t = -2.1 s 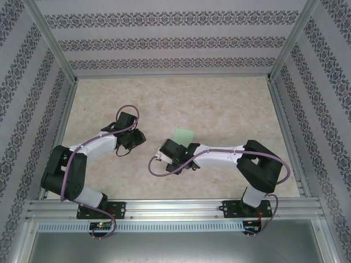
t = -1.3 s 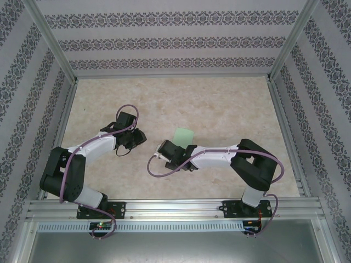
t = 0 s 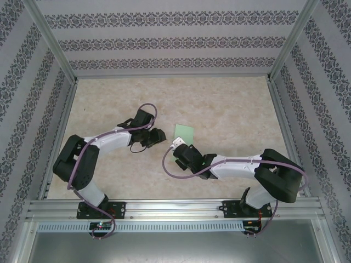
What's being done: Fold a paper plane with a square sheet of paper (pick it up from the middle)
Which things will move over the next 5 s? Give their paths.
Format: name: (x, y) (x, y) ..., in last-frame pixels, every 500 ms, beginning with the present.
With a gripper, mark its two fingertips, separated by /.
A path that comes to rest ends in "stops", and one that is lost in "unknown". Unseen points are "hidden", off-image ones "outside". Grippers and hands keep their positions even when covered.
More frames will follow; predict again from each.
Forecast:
light green folded paper: (183, 144) (183, 144) (182, 142) (182, 141) (179, 142) (171, 144) (165, 145) stops
robot's left gripper: (158, 143)/(164, 140) (171, 144)/(179, 139) (178, 142)/(182, 139) (180, 140)/(181, 140) (176, 135)/(176, 135) (165, 128)/(165, 128) (167, 143)/(167, 142) (168, 142)/(168, 142) (168, 142)/(168, 142) (168, 142)/(168, 142) (160, 141)/(169, 138)
robot's right gripper: (182, 153)/(182, 152) (181, 152)/(181, 152) (180, 153)/(182, 151) (189, 144)/(203, 141) (198, 141)/(211, 142) (198, 138)/(212, 140) (190, 141)/(203, 141) (162, 164)/(173, 154) (159, 160)/(168, 151) (164, 157)/(166, 156) (164, 156)/(164, 156)

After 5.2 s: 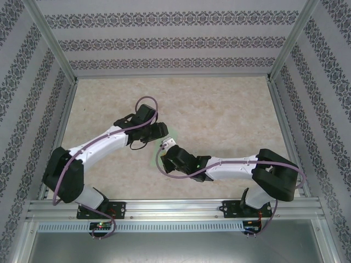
robot's left gripper: (153, 137)/(165, 133) (148, 149)/(151, 148) (152, 155)/(152, 155) (154, 159)/(155, 158) stops
robot's right gripper: (163, 156)/(163, 156) (161, 158)/(161, 158) (162, 158)/(162, 158) (161, 156)/(161, 156) (169, 157)/(169, 157) (168, 154)/(168, 154) (169, 153)/(170, 153) stops

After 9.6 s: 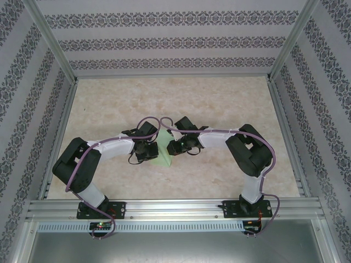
robot's left gripper: (154, 157)/(154, 157) (153, 154)/(154, 154) (161, 147)/(161, 147) stops
robot's right gripper: (169, 152)/(170, 152) (169, 152)/(170, 152) (169, 152)/(170, 152) (169, 152)/(170, 152) (167, 149)/(171, 148) (164, 147)/(166, 147) (165, 155)/(166, 155) (164, 158)/(165, 158) (165, 160)/(167, 161) (162, 161)/(164, 161) (165, 164)/(167, 164)

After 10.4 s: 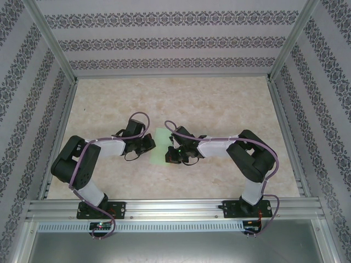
robot's right gripper: (167, 162)/(167, 162) (167, 162)/(167, 162) (166, 162)/(166, 162) (166, 162)/(167, 162) (159, 154)/(159, 154) (160, 159)/(160, 159) (165, 163)/(165, 163) (163, 159)/(164, 159) (162, 155)/(162, 155) (168, 161)/(168, 161) (173, 157)/(175, 158)

